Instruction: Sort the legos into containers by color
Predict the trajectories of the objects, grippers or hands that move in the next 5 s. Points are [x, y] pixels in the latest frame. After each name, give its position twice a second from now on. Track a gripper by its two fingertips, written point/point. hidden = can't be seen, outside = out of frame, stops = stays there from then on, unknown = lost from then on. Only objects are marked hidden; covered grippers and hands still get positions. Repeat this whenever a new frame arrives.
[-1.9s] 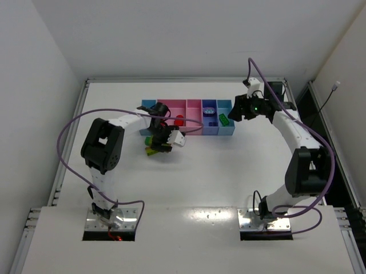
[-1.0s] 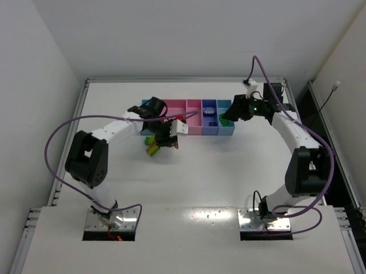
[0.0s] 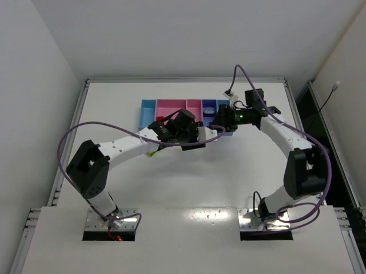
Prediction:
brown flat lego plate: hidden hidden hidden hidden hidden [210, 136] [211, 135] [212, 126] [214, 128] [207, 121] [198, 112]
robot's left gripper: [195, 134]/[196, 145] [198, 130]/[200, 141] [201, 131]/[202, 142] [201, 128]/[203, 139] [201, 127]/[203, 138] [202, 126]/[204, 137] [203, 125]/[205, 137] [194, 138]/[196, 148] [178, 128]/[183, 138] [148, 110]/[158, 115] [138, 104]/[148, 107]
robot's right gripper: [206, 131]/[213, 131] [203, 136]/[211, 135] [203, 136]/[208, 135] [202, 133]/[206, 133] [204, 132]/[206, 132] [206, 131]/[207, 131] [208, 130]/[209, 130] [211, 127]/[213, 127] [212, 129]/[214, 128] [197, 111]/[199, 111] [192, 110]/[195, 110]

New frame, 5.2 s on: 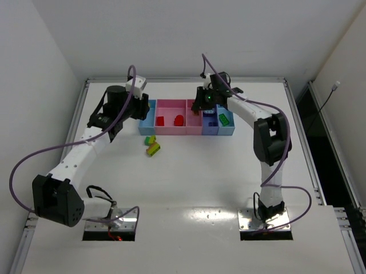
brown flat lego plate: [196, 110] [196, 113] [196, 116] stops
small lime lego brick: [148, 105] hidden hidden hidden [146, 121] [145, 123] hidden hidden hidden [145, 122] hidden
robot's left gripper: [139, 104]/[149, 108] [141, 107]/[150, 110] [146, 111]/[154, 113] [142, 109]/[152, 111] [143, 108]/[153, 111] [141, 133]/[146, 142] [143, 139]/[142, 148] [145, 134]/[144, 144] [148, 134]/[146, 145] [150, 136]/[148, 146] [150, 138]/[149, 144]
robot's right gripper: [193, 109]/[196, 109] [188, 110]/[199, 110] [188, 101]/[199, 99] [189, 100]/[200, 97] [189, 101]/[200, 98] [195, 107]/[206, 104] [201, 106]/[213, 103] [204, 105]/[215, 102] [203, 106]/[215, 104] stops

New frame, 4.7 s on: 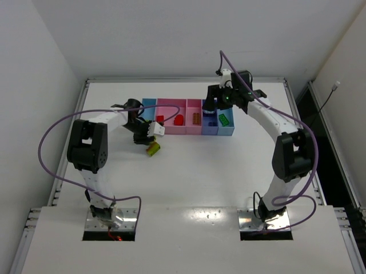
small green lego brick: hidden hidden [178, 134] hidden hidden hidden [184, 130] hidden hidden hidden [228, 122]
rounded lime lego brick: [153, 139] [161, 136] [179, 133] [186, 130] [187, 129] hidden hidden [202, 108] [227, 105] [252, 102] [252, 104]
robot's left gripper: [150, 137]/[149, 145] [150, 138]/[150, 144] [174, 132]/[176, 139] [183, 128]/[186, 134] [182, 125]/[185, 132] [184, 124]/[186, 131] [184, 123]/[187, 130] [183, 132]/[186, 138] [211, 113]/[214, 117] [223, 112]/[226, 115] [220, 113]/[228, 120]
robot's right gripper: [203, 107]/[215, 105] [201, 112]/[211, 110] [197, 115]/[206, 114] [187, 122]/[196, 120] [186, 126]/[194, 123] [185, 126]/[188, 125] [186, 124]/[189, 123] [200, 110]/[204, 109] [241, 104]/[247, 105] [252, 106]/[258, 107] [250, 108]/[255, 109]

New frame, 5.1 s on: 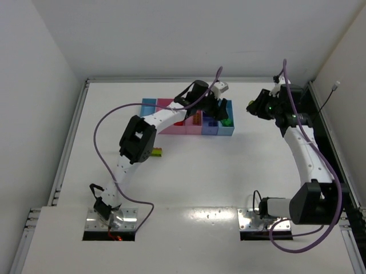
rounded lime lego brick: [252, 104] [225, 102] [162, 105] [150, 109] hidden hidden [150, 114] [150, 114] [150, 114] [150, 114] hidden
robot's left gripper: [220, 109]/[228, 116] [151, 47]/[168, 52] [105, 91]/[116, 82] [105, 85]/[116, 79] [109, 86]/[120, 82] [117, 104]/[127, 108] [141, 138]/[144, 150] [145, 141]/[146, 155] [151, 141]/[152, 153] [151, 145]/[157, 154] [150, 150]/[164, 156]
robot's right gripper: [249, 108]/[254, 110] [222, 103]/[226, 104] [157, 112]/[161, 111] [144, 117]/[148, 114] [142, 118]/[152, 112] [154, 105]/[165, 98] [205, 95]/[218, 92] [215, 103]/[227, 101] [218, 103]/[229, 102] [219, 108]/[230, 107] [219, 107]/[231, 106]

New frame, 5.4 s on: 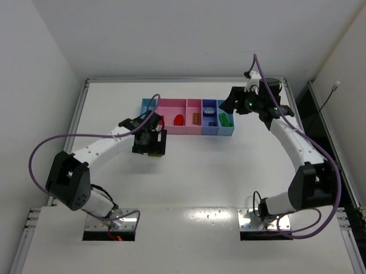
long lime lego brick: [154, 152] [154, 152] [154, 152] [154, 152] [154, 152] [154, 152] hidden [168, 144] [172, 140] [176, 137] [177, 136]
orange-brown lego plate: hidden hidden hidden hidden hidden hidden [170, 143] [170, 142] [175, 139] [179, 136] [181, 134]
robot's left gripper: [144, 153]/[162, 155] [149, 154]/[166, 154] [147, 151]/[165, 152] [145, 150]/[162, 150] [147, 151]/[163, 151] [148, 152]/[161, 153] [153, 151]/[166, 153] [161, 140]/[172, 147] [171, 133]/[180, 144] [172, 130]/[181, 142] [173, 128]/[182, 140]
robot's right gripper: [221, 106]/[232, 106] [221, 107]/[233, 107] [221, 108]/[232, 107] [220, 109]/[231, 108] [220, 109]/[231, 109] [221, 109]/[232, 109] [221, 109]/[231, 109] [214, 111]/[221, 113] [195, 114]/[203, 115] [185, 129]/[193, 127] [178, 127]/[186, 125]

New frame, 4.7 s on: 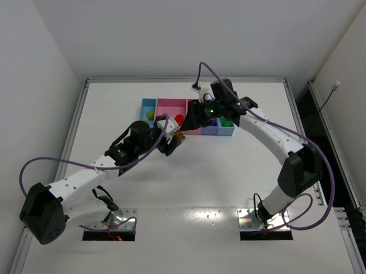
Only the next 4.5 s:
orange-brown lego plate: [180, 135] [181, 133] [182, 132] [182, 131] [182, 131] [183, 130] [184, 132] [186, 133] [189, 129] [193, 117]
robot's left gripper: [172, 130]/[181, 142] [173, 127]/[182, 139] [173, 127]/[183, 139] [174, 125]/[183, 137] [173, 125]/[183, 136] [174, 125]/[184, 137] [176, 128]/[185, 139] [177, 130]/[187, 141] [177, 131]/[187, 143] [163, 155]/[172, 165]
robot's right gripper: [181, 129]/[189, 127] [177, 128]/[186, 126] [174, 128]/[183, 125] [175, 127]/[180, 125] [176, 126]/[179, 125] [178, 125]/[181, 124] [180, 127]/[183, 127] [181, 129]/[184, 128] [182, 130]/[185, 129] [190, 112]/[194, 111]

